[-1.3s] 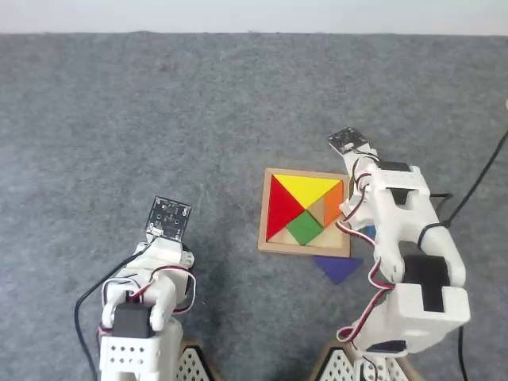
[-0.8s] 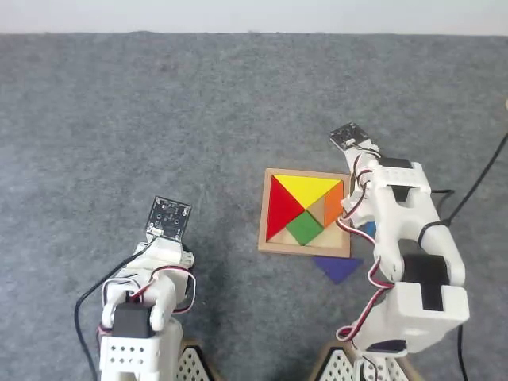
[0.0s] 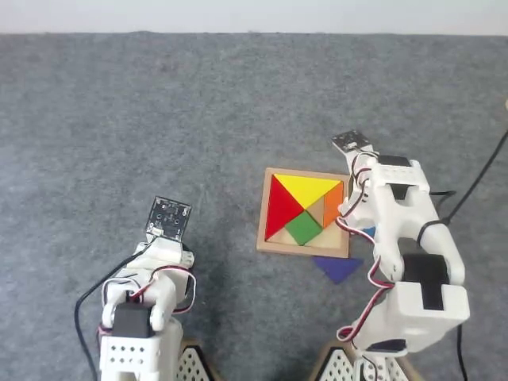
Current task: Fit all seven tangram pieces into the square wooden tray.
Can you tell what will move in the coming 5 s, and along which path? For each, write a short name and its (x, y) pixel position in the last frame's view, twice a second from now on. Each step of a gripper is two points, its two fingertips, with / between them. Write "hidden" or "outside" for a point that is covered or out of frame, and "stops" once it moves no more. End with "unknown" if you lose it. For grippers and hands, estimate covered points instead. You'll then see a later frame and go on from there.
small blue triangle: (367, 230) (361, 229) (354, 229) (347, 228) hidden (281, 237) stops
right gripper: (360, 230)/(377, 224) (353, 230)/(370, 223) (347, 231)/(363, 222) (341, 231)/(356, 221) (300, 239)/(304, 224) (284, 244)/(282, 226) (284, 244)/(283, 226) (293, 241)/(291, 221) (335, 274)/(344, 252) (335, 278)/(346, 254) (334, 281)/(344, 255)

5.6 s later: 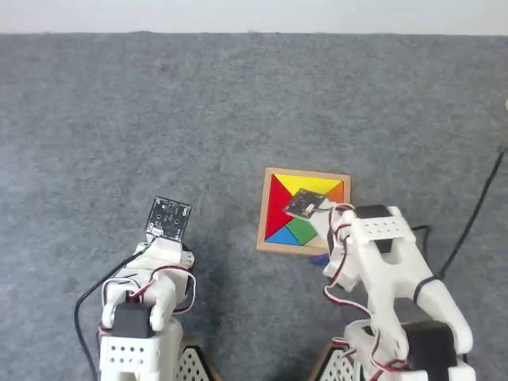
purple triangle: (334, 265) (334, 265) (346, 258) hidden hidden hidden hidden hidden hidden (335, 229) (334, 229)
right gripper: (334, 275)/(352, 255) (336, 271)/(355, 255) (343, 264)/(362, 249) (349, 250)/(370, 238) (354, 230)/(377, 224) (357, 215)/(380, 224) (330, 217)/(352, 227) (340, 219)/(362, 228) (330, 225)/(353, 232) (335, 221)/(361, 231) (333, 227)/(362, 236)

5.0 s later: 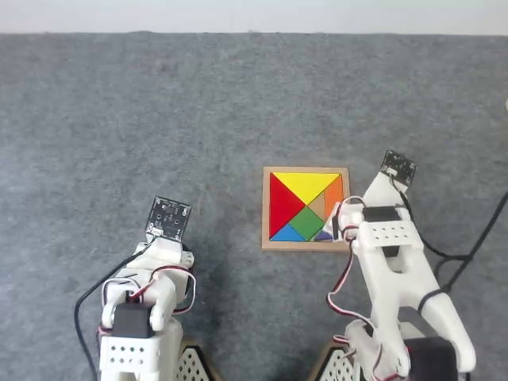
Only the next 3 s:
right gripper: (333, 227)/(362, 236) (330, 231)/(357, 237) (337, 228)/(364, 235) (364, 242)/(388, 244) (374, 265)/(390, 265) (377, 271)/(388, 272) (382, 271)/(391, 273)

